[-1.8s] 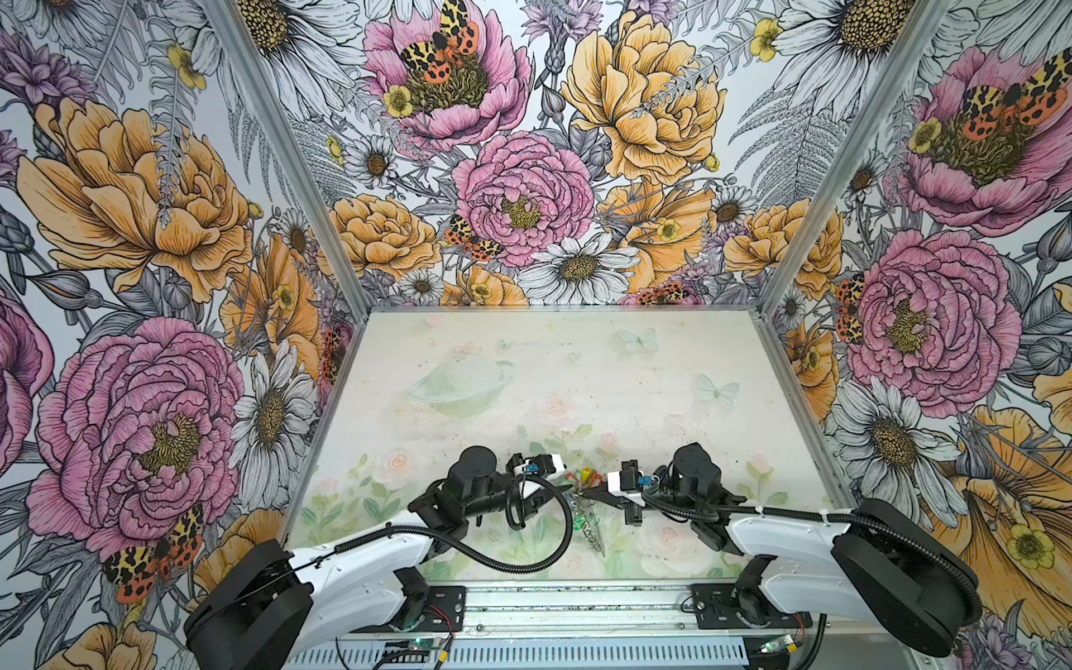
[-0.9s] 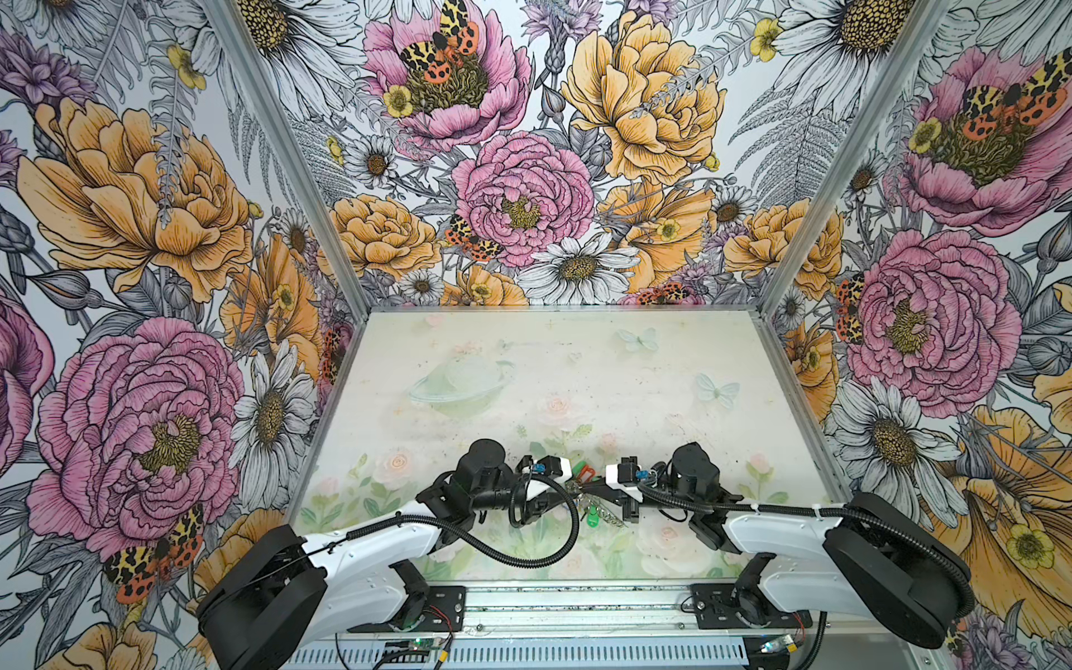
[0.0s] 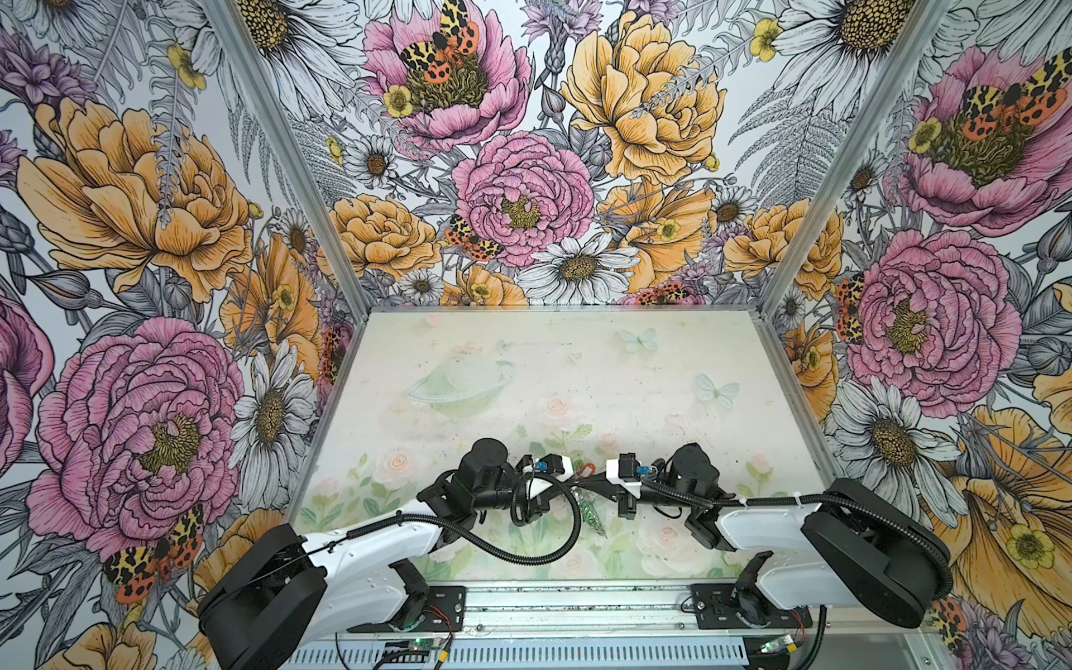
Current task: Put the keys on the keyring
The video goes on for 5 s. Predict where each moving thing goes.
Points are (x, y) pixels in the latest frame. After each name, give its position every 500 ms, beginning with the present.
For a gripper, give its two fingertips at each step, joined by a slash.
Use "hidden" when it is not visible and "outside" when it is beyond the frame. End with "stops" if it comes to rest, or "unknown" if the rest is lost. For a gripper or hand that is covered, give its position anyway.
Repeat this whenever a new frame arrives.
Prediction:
robot's right gripper: (577, 482)/(577, 481) (585, 471)/(586, 461) (588, 483)/(589, 474) (582, 494)/(583, 487) (579, 493)/(579, 491) (582, 487)/(582, 486) (584, 479)/(584, 479) (583, 477)/(583, 477) (587, 481)/(587, 477) stops

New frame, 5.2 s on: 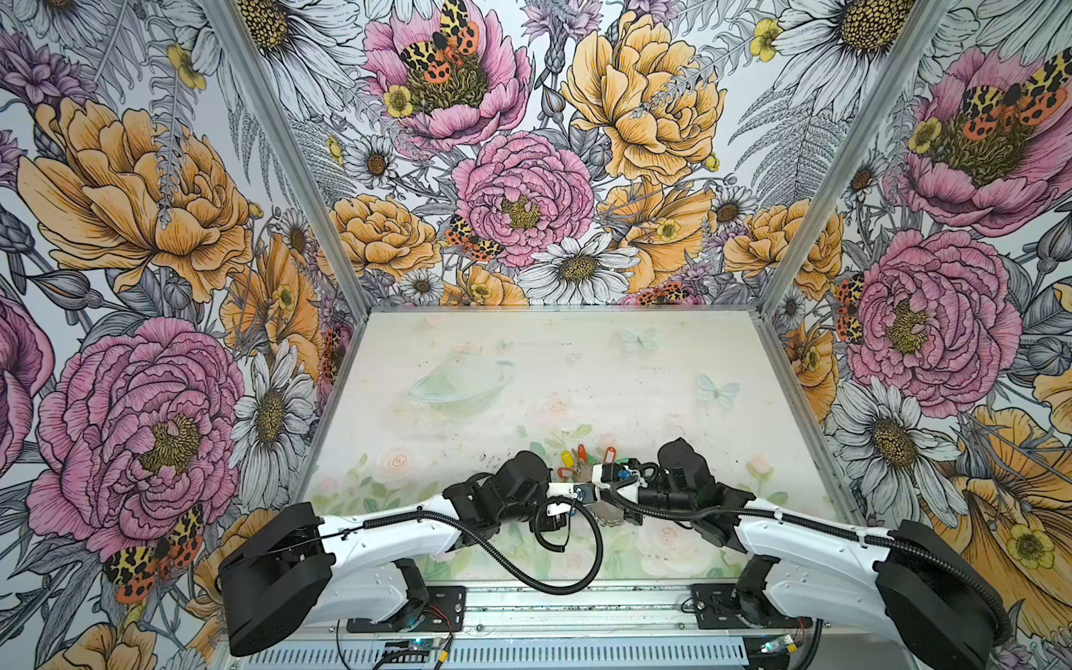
metal keyring plate with colored tagged keys: (601, 492) (601, 492) (601, 494) (600, 495) (599, 496) (596, 498) (593, 500) (593, 501) (595, 501) (588, 462) (590, 443)
robot's left gripper: (578, 495)/(578, 496) (577, 495)/(577, 497) (575, 494)/(575, 495) (575, 497)/(575, 499) (574, 498)/(575, 499) (575, 499)/(575, 500) (576, 498)/(576, 500) (579, 483)/(580, 488) (580, 480)/(582, 486) (579, 446)/(580, 447) (576, 420)/(577, 421)
robot's right gripper: (586, 492)/(586, 485) (583, 494)/(584, 487) (583, 503)/(583, 495) (581, 499)/(581, 496) (580, 498)/(580, 492) (581, 501)/(582, 493) (580, 497)/(580, 496) (586, 487)/(586, 486) (587, 485)/(587, 484) (586, 445)/(586, 445) (586, 422)/(587, 421)

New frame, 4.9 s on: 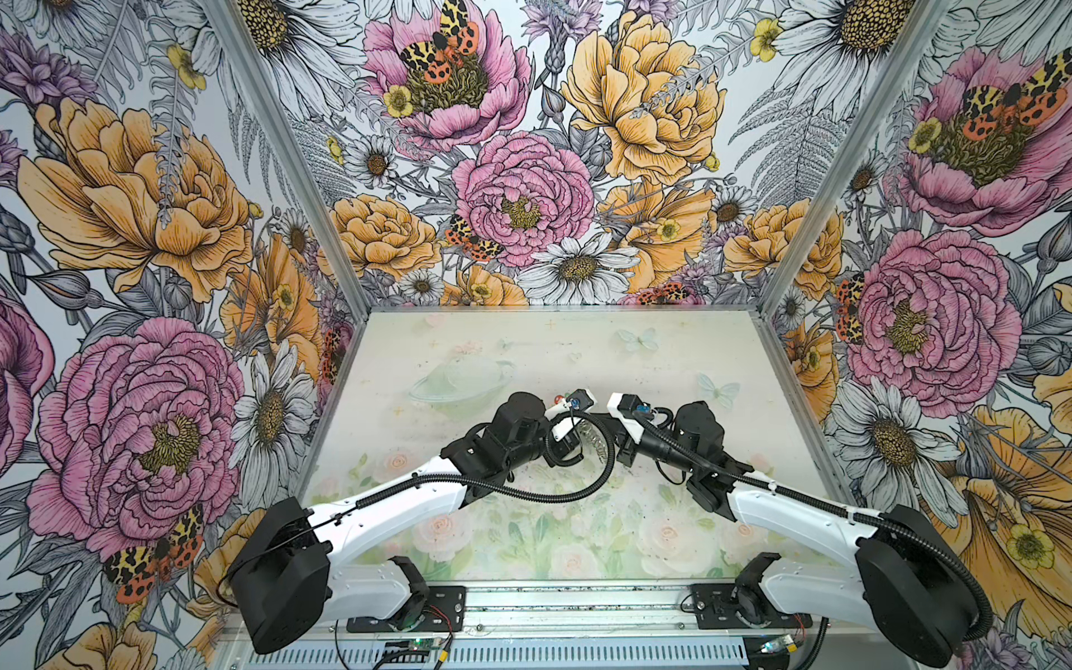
metal keyring plate with colored tagged keys: (591, 444) (583, 441) (585, 439) (598, 457) stops
robot's left gripper: (578, 415)/(579, 416) (551, 418)/(551, 418) (567, 421)/(568, 421) (606, 477)/(606, 478) (590, 495)/(591, 496) (591, 498)/(592, 499) (590, 498)/(590, 499) (588, 498)/(588, 499) (587, 500)/(588, 501) (587, 502)/(587, 503) (582, 505)/(588, 513)
robot's right gripper: (588, 417)/(588, 416) (583, 453)/(604, 418) (603, 430)/(636, 424) (629, 433)/(662, 442) (616, 456)/(637, 467) (596, 474)/(607, 481) (585, 484)/(593, 490) stops

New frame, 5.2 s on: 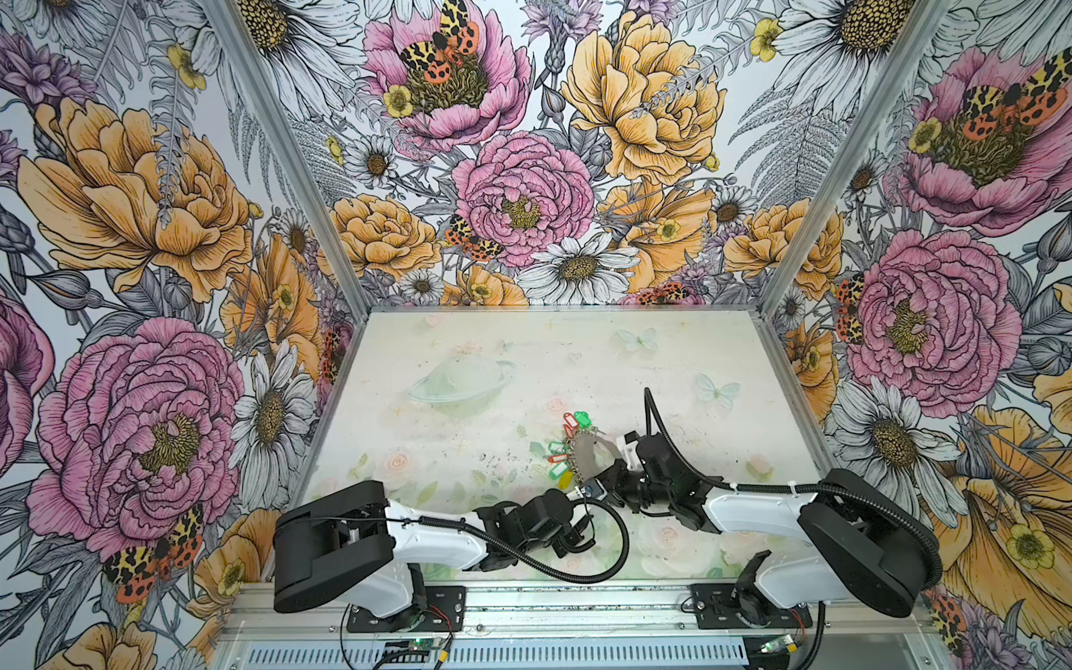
robot's left gripper: (583, 506)/(590, 517) (570, 487)/(578, 496) (565, 477)/(574, 483) (575, 484)/(585, 489) (583, 487)/(583, 487) (578, 460)/(579, 460) stops
robot's right gripper: (587, 483)/(588, 484) (590, 484)/(594, 487) (594, 473)/(602, 477) (600, 473)/(609, 476) (601, 475)/(610, 479) (599, 474)/(611, 475) (590, 475)/(611, 470) (586, 470)/(616, 459) (582, 468)/(612, 455) (591, 457)/(617, 447) (588, 458)/(618, 444)

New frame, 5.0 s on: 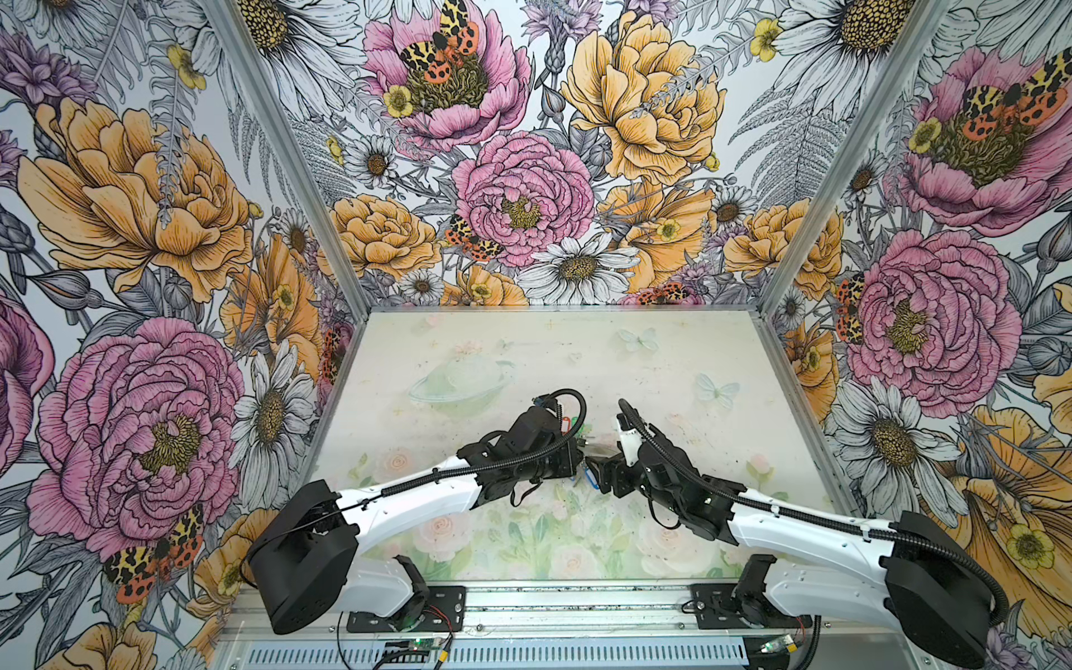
metal keyring plate with colored tagged keys: (588, 454) (580, 464) (567, 481) (558, 470) (559, 472) (566, 481) (611, 427) (580, 431) (549, 435) (554, 447) (613, 450)
robot's left gripper: (581, 455)/(581, 455) (563, 475)/(563, 475) (540, 494)/(540, 494) (538, 467)/(538, 467) (535, 476)/(535, 475) (524, 474)/(534, 473) (468, 430)/(486, 428) (421, 438)/(462, 428) (402, 443)/(446, 428) (395, 446)/(439, 428) (406, 444)/(449, 428)
robot's right gripper: (588, 458)/(618, 444) (616, 442)/(644, 441) (592, 462)/(608, 473) (577, 468)/(587, 480) (575, 472)/(576, 476) (582, 468)/(582, 468) (616, 408)/(617, 408) (559, 406)/(560, 405) (545, 409)/(546, 409) (561, 426)/(561, 426) (638, 433)/(656, 433)

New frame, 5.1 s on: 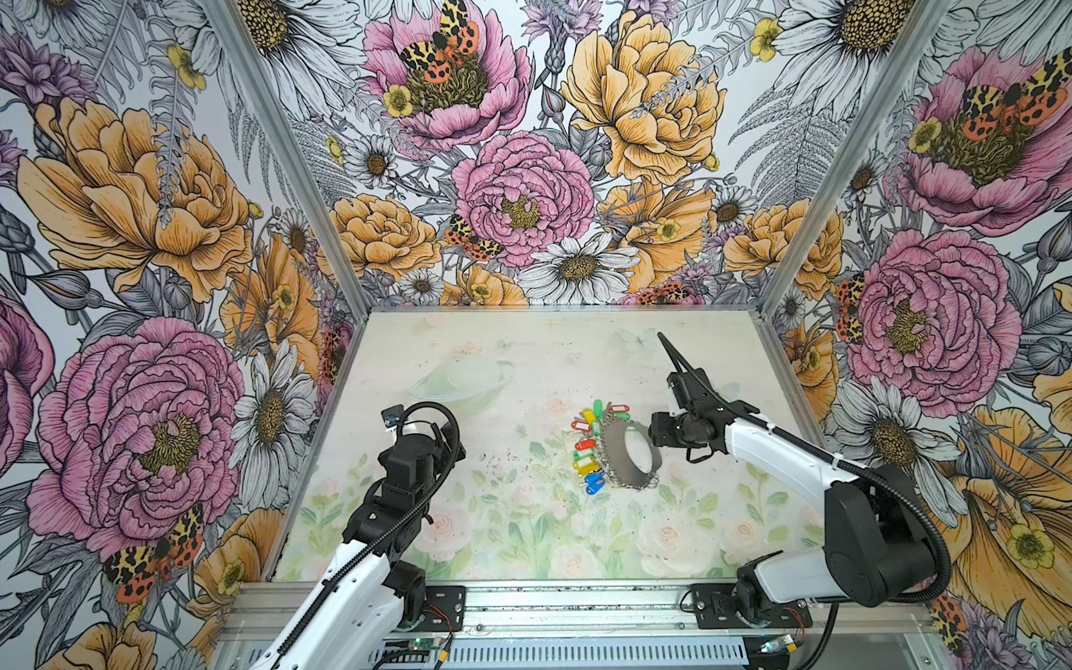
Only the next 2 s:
robot's left gripper: (406, 441)/(449, 424) (378, 422)/(421, 401) (385, 407)/(427, 395) (399, 393)/(440, 387) (399, 392)/(441, 386)
robot's right gripper: (651, 432)/(672, 433) (703, 388)/(751, 395) (696, 401)/(739, 400) (693, 394)/(735, 394) (706, 389)/(750, 396)

